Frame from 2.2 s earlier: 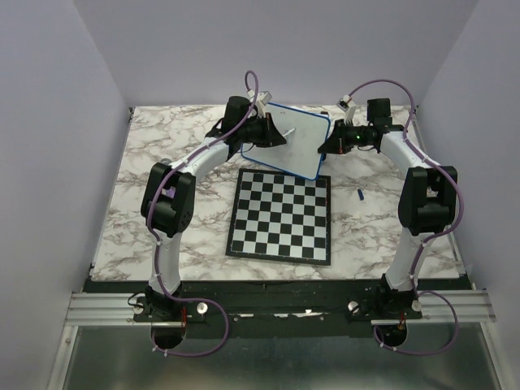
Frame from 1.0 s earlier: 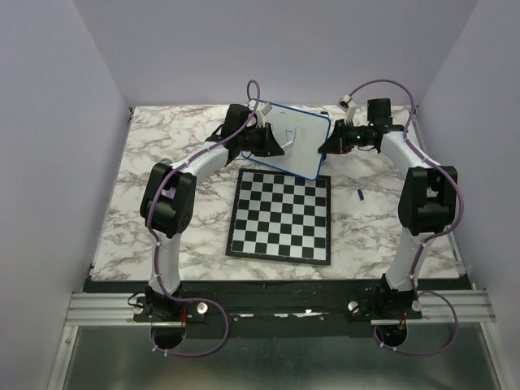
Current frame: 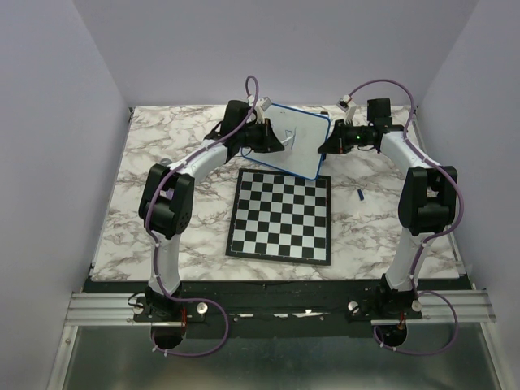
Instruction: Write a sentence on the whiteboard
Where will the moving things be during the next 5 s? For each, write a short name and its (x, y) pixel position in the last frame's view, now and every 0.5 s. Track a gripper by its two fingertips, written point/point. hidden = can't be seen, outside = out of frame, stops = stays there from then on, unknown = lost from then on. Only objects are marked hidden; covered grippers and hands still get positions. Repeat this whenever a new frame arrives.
white marker pen: (282, 143) (282, 141) (282, 143) (283, 144) (284, 145) (283, 154) (283, 154) (288, 136) (288, 138) (288, 139) (287, 142)
robot's left gripper: (283, 147)/(283, 147) (284, 144)/(284, 144) (283, 148)/(283, 148) (284, 149)/(284, 149) (286, 149)/(286, 149) (284, 159)/(284, 159) (284, 158)/(284, 158) (289, 140)/(289, 140) (289, 143)/(289, 143) stops

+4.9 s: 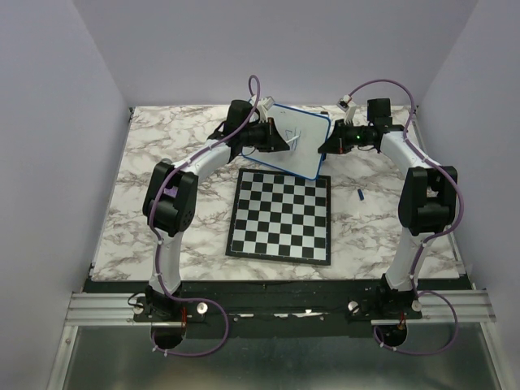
white marker pen: (287, 142) (287, 143) (286, 150) (285, 153) (287, 144) (288, 141) (288, 147) (287, 154) (287, 154) (288, 142) (288, 143)
robot's left gripper: (289, 147)/(289, 147) (288, 147)/(288, 147) (287, 153)/(287, 153) (286, 160)/(286, 160) (288, 149)/(288, 149) (290, 147)/(290, 147) (290, 150)/(290, 150) (288, 158)/(288, 158) (288, 161)/(288, 161) (290, 148)/(290, 148) (290, 149)/(290, 149)

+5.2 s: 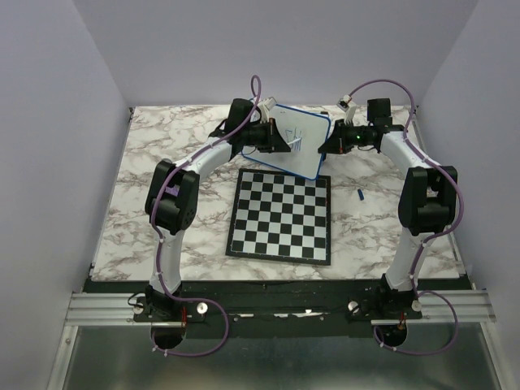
robot's left gripper: (290, 149)/(290, 149) (291, 147)/(291, 147) (293, 150)/(293, 150) (290, 164)/(290, 164) (293, 153)/(293, 153) (294, 150)/(294, 150) (294, 154)/(294, 154) (297, 153)/(297, 153) (299, 149)/(299, 149) (295, 151)/(295, 151) (294, 154)/(294, 154)

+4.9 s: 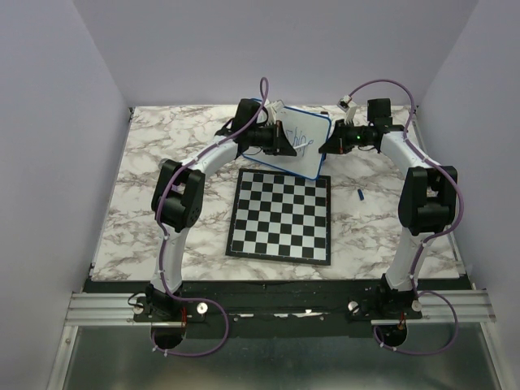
white marker pen: (295, 148) (295, 152) (295, 155) (290, 159) (266, 163) (248, 163) (234, 160) (230, 159) (240, 159) (243, 160) (245, 158)
robot's left gripper: (294, 153)/(294, 153) (294, 159)/(294, 159) (297, 162)/(297, 162) (294, 161)/(294, 161) (266, 164)/(266, 164) (248, 167)/(248, 167) (240, 164)/(240, 164) (229, 162)/(229, 162) (243, 163)/(243, 163) (248, 164)/(248, 164) (247, 162)/(247, 162)

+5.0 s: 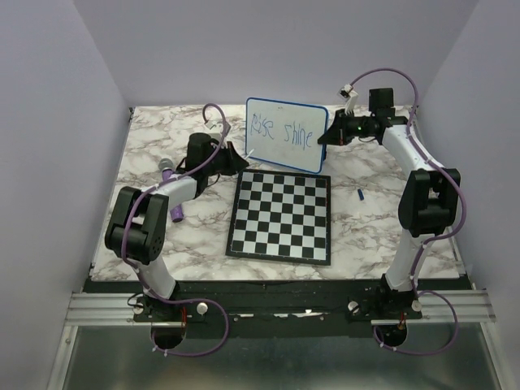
white marker pen: (245, 158) (245, 157) (246, 155) (247, 155) (248, 153) (249, 148) (250, 149) (250, 150) (251, 151) stops
robot's left gripper: (247, 162)/(247, 162) (247, 161)/(247, 161) (248, 159)/(248, 159) (249, 160)/(249, 160) (250, 156)/(250, 156) (252, 151)/(252, 151) (252, 152)/(252, 152) (253, 153)/(253, 153) (253, 154)/(253, 154) stops

